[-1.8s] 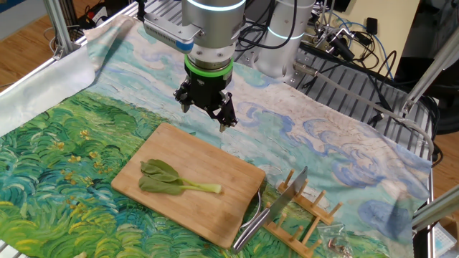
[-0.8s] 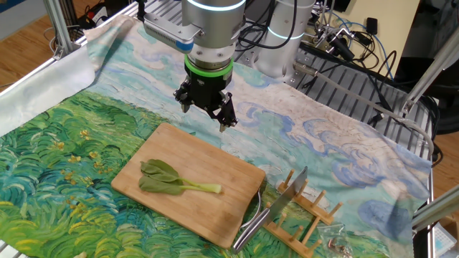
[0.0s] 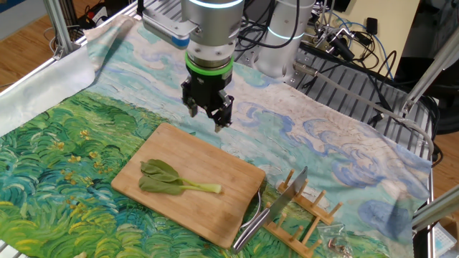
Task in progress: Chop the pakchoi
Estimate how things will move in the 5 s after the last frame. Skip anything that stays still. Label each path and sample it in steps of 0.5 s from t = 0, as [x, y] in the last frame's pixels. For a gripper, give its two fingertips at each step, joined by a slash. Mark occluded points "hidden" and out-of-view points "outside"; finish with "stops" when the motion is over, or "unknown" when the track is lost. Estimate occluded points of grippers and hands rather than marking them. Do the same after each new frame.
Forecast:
gripper: [219, 128]/[194, 113] [212, 124]/[206, 120] [209, 123]/[209, 123] [210, 125]/[210, 125] [211, 125]/[211, 125] [211, 125]/[211, 125] [213, 126]/[213, 126] [214, 127]/[214, 127] stops

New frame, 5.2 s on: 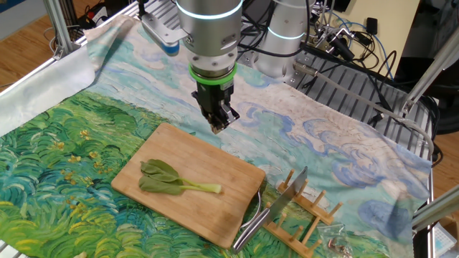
gripper: [217, 129]/[217, 129] [228, 136]/[228, 136] [239, 148]/[239, 148] [242, 155]/[242, 155] [245, 157]/[245, 157] [251, 168]/[247, 163] [254, 172]/[249, 166] [252, 169]/[252, 169] [255, 173]/[250, 165] [256, 173]/[248, 163] [252, 169]/[252, 169]

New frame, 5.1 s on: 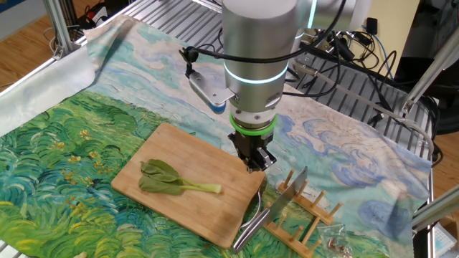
gripper: [252, 169]/[252, 169] [253, 170]/[253, 170] [268, 178]/[263, 172] [279, 179]/[274, 174] [284, 189]/[279, 183] [286, 197]/[281, 190] [289, 201]/[280, 190] [289, 201]/[279, 189] [288, 204]/[278, 192] [287, 207]/[277, 195] [285, 210]/[276, 199]

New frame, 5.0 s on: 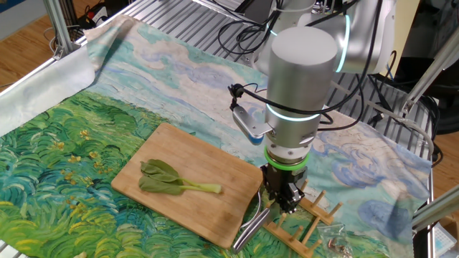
steel kitchen knife: [273, 208] [273, 208] [273, 208] [273, 208] [273, 206] [274, 205] [276, 203] [278, 201] [277, 198] [276, 197] [276, 193]
gripper: [285, 211]/[276, 199] [285, 211]/[275, 200] [287, 211]/[277, 200] [284, 210]/[279, 205] [283, 208]/[282, 207] [286, 207]/[286, 206] [287, 205]/[287, 205] [289, 200]/[289, 199] [290, 195]/[290, 195] [290, 192]/[289, 192] [289, 188]/[289, 188]

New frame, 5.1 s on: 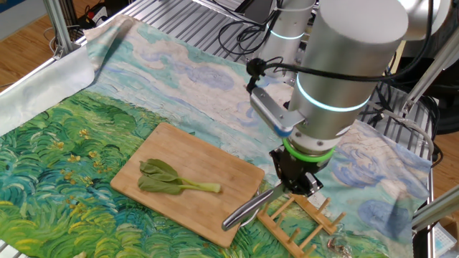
steel kitchen knife: [276, 192] [267, 194] [256, 194] [232, 195] [211, 196] [198, 194] [199, 197] stops
gripper: [289, 188]/[289, 188] [282, 190]/[281, 189] [270, 189]/[270, 189] [248, 188]/[248, 187] [226, 189]/[226, 188] [214, 186]/[213, 185] [212, 188]/[211, 187] [213, 189]/[212, 189] [214, 189]/[213, 188] [211, 187]/[211, 187] [211, 186]/[210, 186]

